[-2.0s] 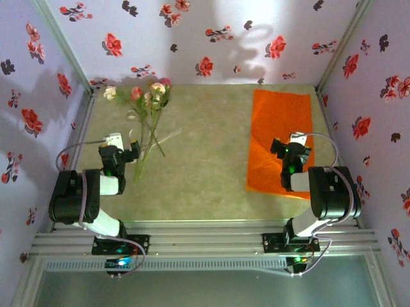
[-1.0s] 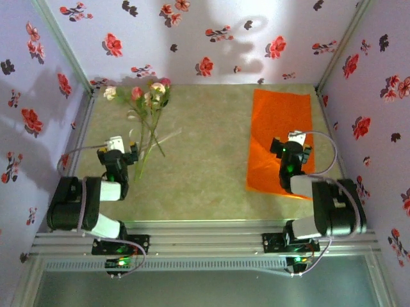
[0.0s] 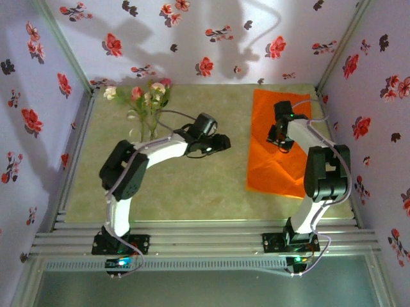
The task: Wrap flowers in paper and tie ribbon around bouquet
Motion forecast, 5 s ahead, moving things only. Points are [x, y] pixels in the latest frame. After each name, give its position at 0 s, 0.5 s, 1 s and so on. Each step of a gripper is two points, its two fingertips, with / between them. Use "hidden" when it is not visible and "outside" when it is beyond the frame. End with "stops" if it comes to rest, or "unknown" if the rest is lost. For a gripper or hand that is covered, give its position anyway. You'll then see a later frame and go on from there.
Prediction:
orange wrapping paper: [281, 143] [281, 143] [281, 143] [262, 140] [232, 134] [232, 134] [233, 134] [234, 135] stops
robot's left gripper: [220, 148]/[228, 145] [243, 158]/[252, 156] [245, 181]/[254, 178] [244, 181]/[244, 181] [191, 151]/[191, 151] [230, 156]/[231, 156] [243, 161]/[243, 161] [221, 151]/[230, 151] [237, 148]/[237, 148] [177, 167]/[188, 160] [186, 168]/[192, 163]
robot's right gripper: [273, 141]/[282, 146] [292, 151]/[299, 157] [286, 156]/[293, 161] [281, 155]/[288, 160] [228, 138]/[239, 143] [245, 115]/[258, 127] [227, 125]/[242, 135] [261, 133]/[261, 133] [256, 129]/[268, 136] [247, 155]/[256, 158] [248, 163]/[257, 167]

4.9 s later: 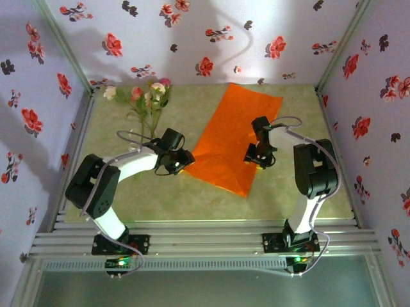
orange wrapping paper: [234, 138] [234, 137] [238, 140] [238, 140] [236, 139] [242, 136] [252, 134] [244, 136] [234, 150] [234, 150] [232, 161]
robot's left gripper: [184, 167]/[192, 162] [199, 156]/[200, 156] [223, 156]/[223, 156] [226, 158]/[226, 158] [212, 151]/[226, 156] [216, 156]/[225, 152] [233, 169]/[240, 164] [193, 151]/[198, 146] [188, 151]/[194, 147] [209, 161]/[215, 156] [197, 168]/[206, 161]
robot's right gripper: [248, 163]/[257, 166] [244, 158]/[257, 163] [219, 120]/[237, 128] [211, 144]/[222, 147] [225, 136]/[226, 136] [254, 135]/[254, 135] [278, 146]/[279, 146] [282, 169]/[299, 177] [277, 135]/[284, 139] [254, 152]/[258, 155] [256, 168]/[261, 171]

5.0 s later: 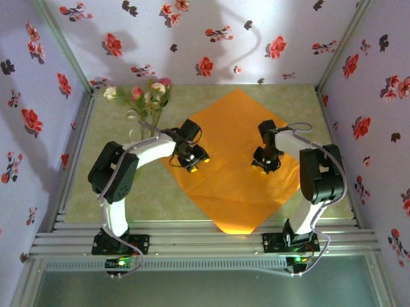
white rose: [136, 119] [136, 119] [136, 119] [136, 119] [137, 115] [149, 101] [198, 116] [246, 131] [256, 134] stops
robot's left gripper: [197, 167]/[206, 161] [146, 115]/[152, 109] [142, 123]/[149, 118] [144, 124]/[147, 122] [143, 122]/[143, 122] [166, 101]/[167, 101] [242, 128]/[242, 128] [243, 138]/[252, 135] [149, 95]/[153, 93] [148, 111]/[156, 109] [151, 114]/[156, 113]
robot's right gripper: [256, 168]/[261, 171] [251, 163]/[259, 167] [250, 160]/[258, 164] [250, 160]/[258, 164] [250, 159]/[258, 163] [258, 155]/[266, 160] [268, 160]/[275, 166] [267, 162]/[273, 168] [268, 164]/[273, 167] stops

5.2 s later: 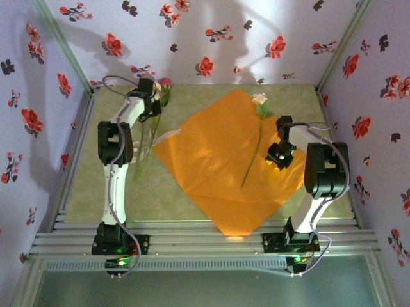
cream multi-bloom flower: [151, 125] [148, 102] [223, 114] [239, 136] [242, 141] stops
coral pink rose: [140, 127] [140, 127] [140, 127] [140, 127] [140, 127] [140, 127] [140, 127] [139, 120] [137, 105] [163, 107] [196, 130]
robot's left gripper: [153, 113]/[153, 113] [144, 86]/[144, 86] [224, 101]/[224, 101] [226, 119]/[239, 113] [143, 91]/[152, 87] [141, 111]/[151, 110] [139, 109]/[148, 107] [143, 111]/[143, 111] [129, 80]/[129, 80] [183, 82]/[184, 82] [194, 111]/[209, 107]

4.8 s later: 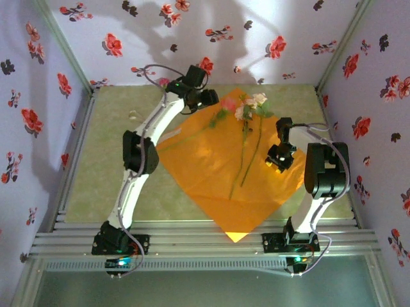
coral pink rose: [196, 130] [195, 131] [195, 131] [196, 132] [189, 128] [182, 125] [184, 126] [184, 126] [184, 125] [181, 121] [195, 116]
robot's left gripper: [201, 105]/[214, 100] [170, 113]/[181, 113] [167, 139]/[179, 145] [173, 145]/[178, 148] [173, 145]/[173, 145] [204, 130]/[204, 130] [188, 137]/[196, 137] [178, 136]/[188, 136] [184, 127]/[190, 127] [185, 124]/[185, 124] [191, 112]/[191, 112]

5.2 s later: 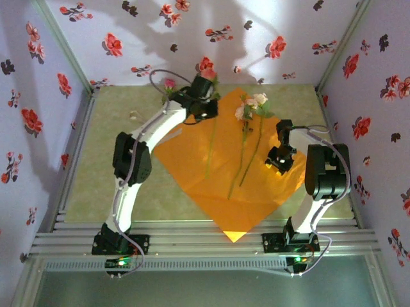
orange wrapping paper: [233, 162] [233, 162] [233, 162] [233, 162] [233, 162] [233, 162] [233, 162] [233, 162] [233, 162] [229, 163] [223, 163]
white rose: [256, 134] [256, 134] [256, 134] [256, 134] [256, 134] [256, 134] [256, 134] [256, 134] [256, 134] [252, 135] [247, 136]
cream multi-bloom flower: [242, 141] [242, 141] [242, 141] [242, 141] [242, 141] [242, 141] [242, 141] [242, 141] [242, 141] [238, 141] [230, 141]
coral pink rose: [211, 116] [236, 140] [229, 140] [229, 140] [229, 140] [229, 140] [229, 140] [229, 140] [229, 140] [225, 141] [218, 141]
magenta flower: [161, 118] [161, 118] [161, 118] [161, 119] [161, 119] [175, 121] [209, 125] [235, 131] [245, 138] [241, 138] [234, 139]
robot's left gripper: [215, 113]/[215, 113] [234, 136]/[244, 133] [184, 98]/[191, 96] [157, 116]/[168, 115] [159, 115]/[162, 115] [155, 114]/[156, 114] [168, 89]/[169, 89] [244, 128]/[244, 128] [232, 125]/[245, 120] [173, 138]/[178, 133] [145, 149]/[148, 144]
robot's right gripper: [270, 167]/[277, 172] [270, 167]/[277, 172] [270, 167]/[277, 172] [270, 163]/[277, 169] [270, 162]/[277, 167] [270, 163]/[277, 168] [269, 161]/[277, 167] [268, 158]/[277, 164] [267, 155]/[278, 162] [264, 155]/[274, 161] [265, 161]/[275, 167]

